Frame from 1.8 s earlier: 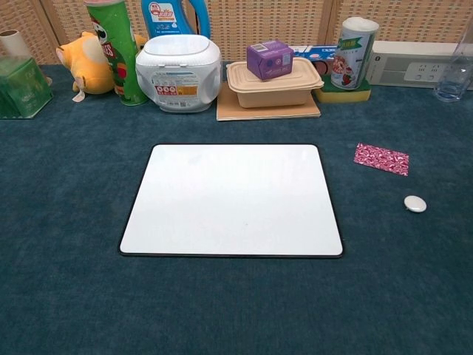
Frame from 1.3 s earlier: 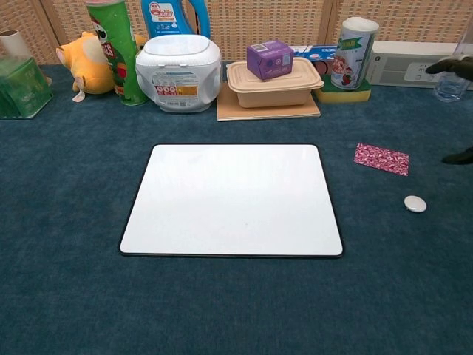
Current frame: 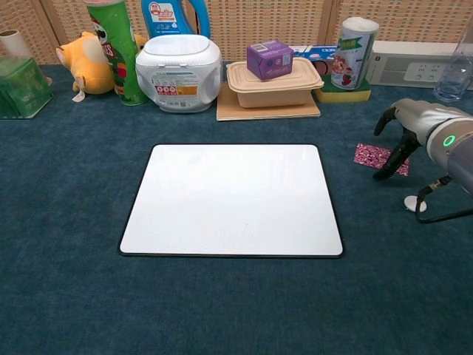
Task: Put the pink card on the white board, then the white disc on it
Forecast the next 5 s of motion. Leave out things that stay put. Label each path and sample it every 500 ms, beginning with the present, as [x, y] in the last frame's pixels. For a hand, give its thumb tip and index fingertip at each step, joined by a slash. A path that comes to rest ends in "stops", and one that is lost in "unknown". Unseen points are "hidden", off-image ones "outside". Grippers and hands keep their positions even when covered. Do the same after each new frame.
pink patterned card: [381, 159] [382, 160] [382, 161] [382, 162] [382, 163] [381, 162] [360, 161] [310, 169] [268, 182] [246, 186] [245, 186]
robot hand: [375, 177]/[375, 134] [376, 179]/[380, 144] [379, 180]/[383, 149] [382, 179]/[386, 152] [383, 179]/[387, 154] [383, 176]/[387, 153] [363, 174]/[366, 151] [314, 183]/[316, 157] [272, 196]/[274, 169] [250, 198]/[251, 164] [256, 190]/[251, 130]

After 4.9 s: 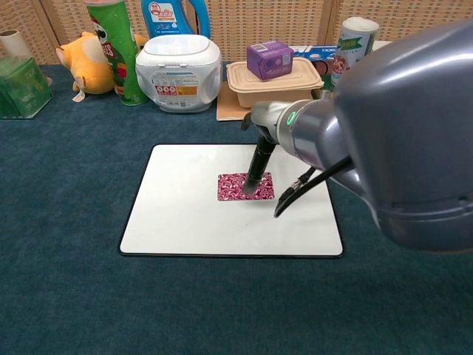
white disc: hidden [415, 204] [415, 204] [415, 204] [415, 204] [415, 204] [415, 204] [415, 204] [415, 204] [415, 204] [383, 190]
robot hand: [246, 192]/[243, 129] [295, 183]/[281, 135] [362, 191]/[331, 151] [419, 203]/[382, 166] [437, 212]/[402, 176] [434, 217]/[404, 184] [426, 216]/[402, 187] [424, 215]/[407, 192] [421, 215]/[409, 195] [419, 214]/[409, 196] [388, 201]/[378, 182]

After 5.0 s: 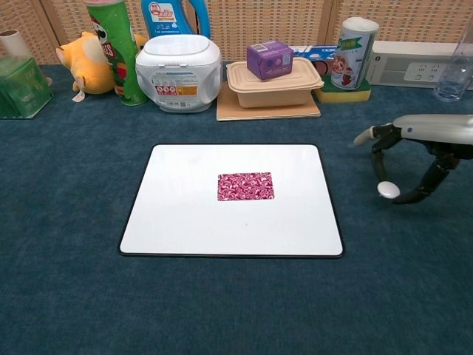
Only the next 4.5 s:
white disc: [389, 190] [309, 189] [255, 186] [236, 178] [227, 176] [227, 179] [228, 185] stops
black-rimmed white board: [233, 200] [233, 200] [227, 200] [223, 200] stops
robot hand: [393, 201]/[383, 182] [313, 200]/[304, 181] [258, 196]/[253, 177] [238, 188]/[235, 170] [228, 186]/[226, 168] [229, 186]/[225, 165] [245, 174]/[232, 147] [313, 136]/[294, 90] [438, 92]/[424, 18] outside

